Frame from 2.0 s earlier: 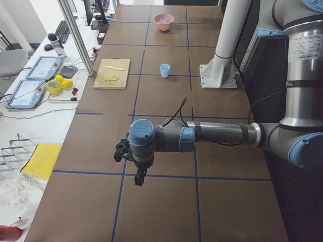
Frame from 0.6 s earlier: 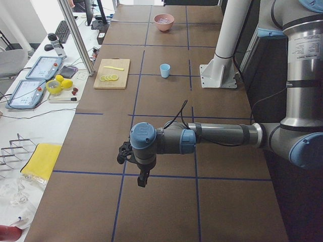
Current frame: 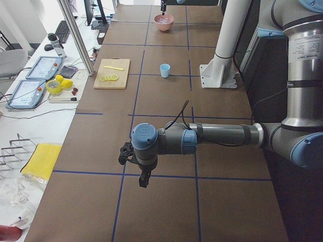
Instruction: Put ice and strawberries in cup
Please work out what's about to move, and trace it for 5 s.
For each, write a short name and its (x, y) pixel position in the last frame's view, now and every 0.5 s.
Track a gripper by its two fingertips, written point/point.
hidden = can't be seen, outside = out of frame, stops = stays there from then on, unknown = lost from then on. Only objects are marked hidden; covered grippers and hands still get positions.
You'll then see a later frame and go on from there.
clear ice cube: (161, 22) (161, 22) (161, 22) (161, 22) (161, 22) (161, 21) (160, 18) (159, 14) (159, 12) (160, 25) (162, 38)
robot's right gripper: (162, 16)/(160, 12) (160, 20)/(159, 16) (160, 22)/(158, 18) (160, 23)/(159, 19) (161, 23)/(159, 20) (160, 23)/(160, 22) (158, 20)/(158, 18) (157, 12)/(156, 11) (157, 13)/(157, 12) (155, 22)/(154, 21) (159, 38)/(159, 37)

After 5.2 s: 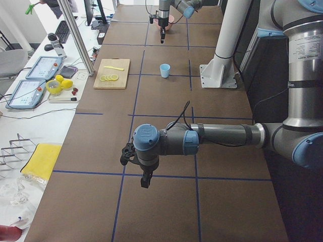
clear ice cube: (162, 43) (163, 57) hidden hidden hidden hidden hidden hidden hidden hidden hidden
robot's right gripper: (162, 43)/(161, 42) (164, 57)/(164, 55) (164, 64)/(164, 61) (164, 65)/(164, 61) (164, 64)/(164, 57) (161, 52)/(160, 46) (158, 36)/(155, 31) (162, 21)/(159, 17) (164, 18)/(161, 13) (163, 21)/(160, 17) (164, 23)/(161, 19)

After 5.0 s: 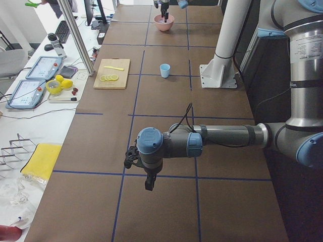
clear ice cube: (165, 22) (165, 22) (165, 22) (164, 20) (162, 19) (160, 27) (158, 35) (161, 49) hidden hidden hidden
robot's right gripper: (164, 24)/(161, 19) (164, 24)/(162, 20) (164, 24)/(162, 22) (163, 22)/(162, 20) (161, 17)/(160, 15) (156, 18)/(156, 16) (157, 34)/(157, 32) (160, 50)/(160, 47) (162, 60)/(163, 57) (164, 63)/(165, 60) (164, 63)/(165, 57)

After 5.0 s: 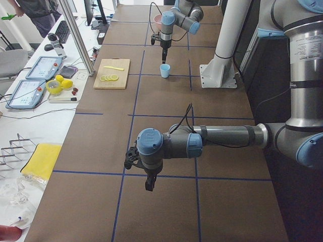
robot's right gripper: (164, 63)/(165, 57) (163, 62)/(164, 55) (164, 51)/(163, 45) (163, 35)/(161, 29) (164, 20)/(160, 15) (166, 12)/(163, 8) (166, 13)/(163, 9) (165, 17)/(162, 13) (166, 20)/(163, 16) (167, 22)/(164, 18) (167, 23)/(164, 19)

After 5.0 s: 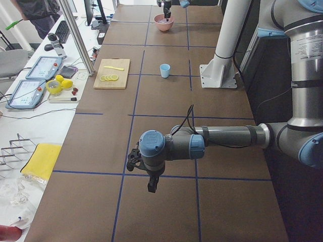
clear ice cube: (167, 21) (167, 21) (163, 16) (161, 21) (160, 38) (160, 52) (163, 59) (165, 64) hidden hidden hidden
robot's left gripper: (155, 188)/(160, 169) (154, 188)/(159, 169) (154, 188)/(159, 169) (154, 188)/(159, 169) (154, 188)/(159, 169) (154, 188)/(159, 169) (155, 188)/(160, 169) (155, 188)/(160, 169) (155, 188)/(160, 169) (154, 187)/(160, 168) (150, 182)/(156, 164)
robot's right gripper: (166, 23)/(164, 19) (166, 22)/(164, 20) (163, 17)/(162, 16) (159, 17)/(158, 16) (158, 37)/(158, 36) (160, 54)/(160, 52) (164, 62)/(165, 60) (165, 64)/(166, 61) (165, 65)/(166, 57) (160, 60)/(160, 53) (152, 47)/(152, 40)

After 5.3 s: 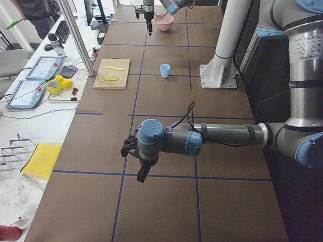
robot's left gripper: (144, 179)/(152, 161) (140, 174)/(149, 157) (141, 171)/(150, 154) (140, 168)/(149, 151) (142, 147)/(147, 131) (148, 130)/(152, 117) (152, 131)/(156, 118) (153, 139)/(157, 127) (156, 143)/(159, 131) (157, 144)/(160, 132) (159, 144)/(161, 132)
robot's right gripper: (150, 36)/(148, 30) (152, 18)/(149, 13) (162, 4)/outside (169, 1)/outside stops

